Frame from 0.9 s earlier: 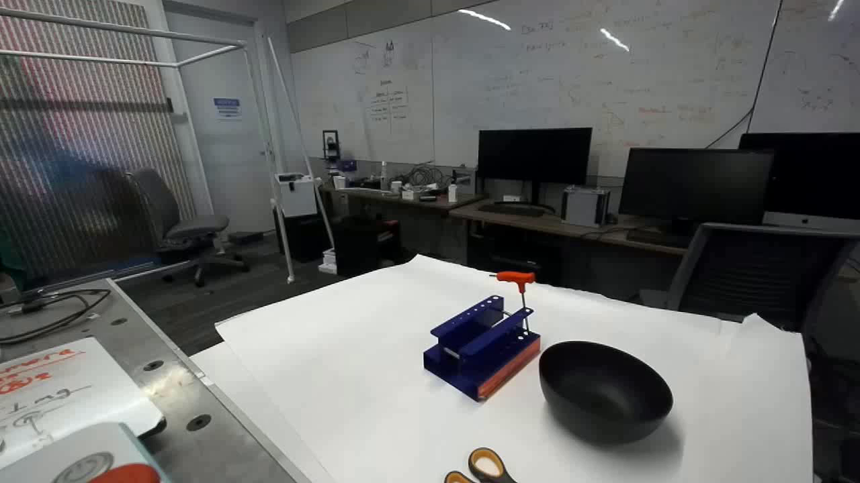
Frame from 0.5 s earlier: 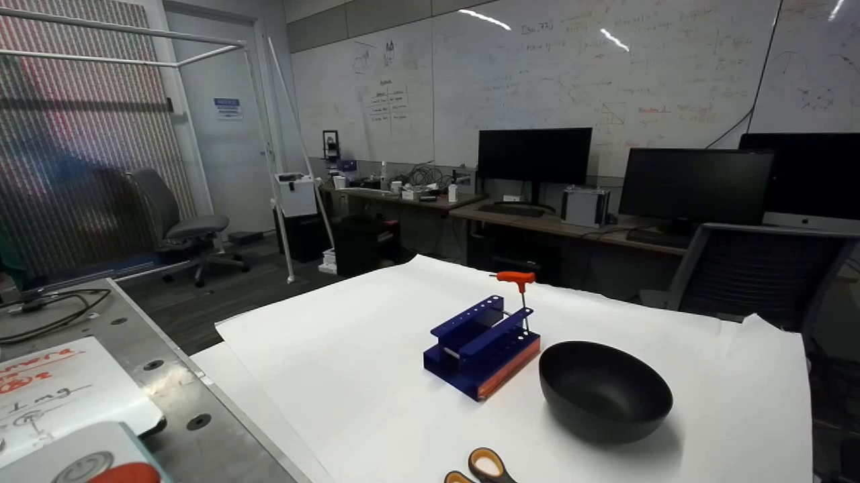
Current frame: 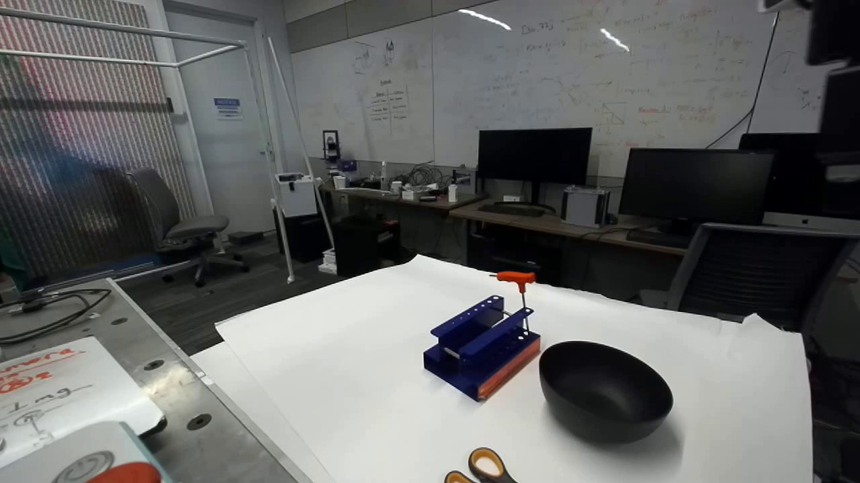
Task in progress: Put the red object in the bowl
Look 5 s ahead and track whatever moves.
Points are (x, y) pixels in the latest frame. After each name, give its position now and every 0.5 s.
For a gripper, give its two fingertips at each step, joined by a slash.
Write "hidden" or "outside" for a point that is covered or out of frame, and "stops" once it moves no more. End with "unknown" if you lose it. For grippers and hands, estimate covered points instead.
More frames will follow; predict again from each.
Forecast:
red T-handle hex key: (519, 290) (519, 290) (519, 290) (519, 290) (519, 290) (520, 290) (532, 282) (576, 251) (601, 257) (599, 312) (598, 342)
black robot gripper: (825, 166)/(859, 158) (620, 212)/(662, 201) (504, 240)/(553, 232) (482, 264)/(526, 251) (494, 272)/(535, 260) (507, 278)/(530, 269) (529, 274)/(537, 266) (570, 238)/(580, 230) (593, 242)/(604, 233) (589, 297)/(598, 287) (587, 330)/(597, 319)

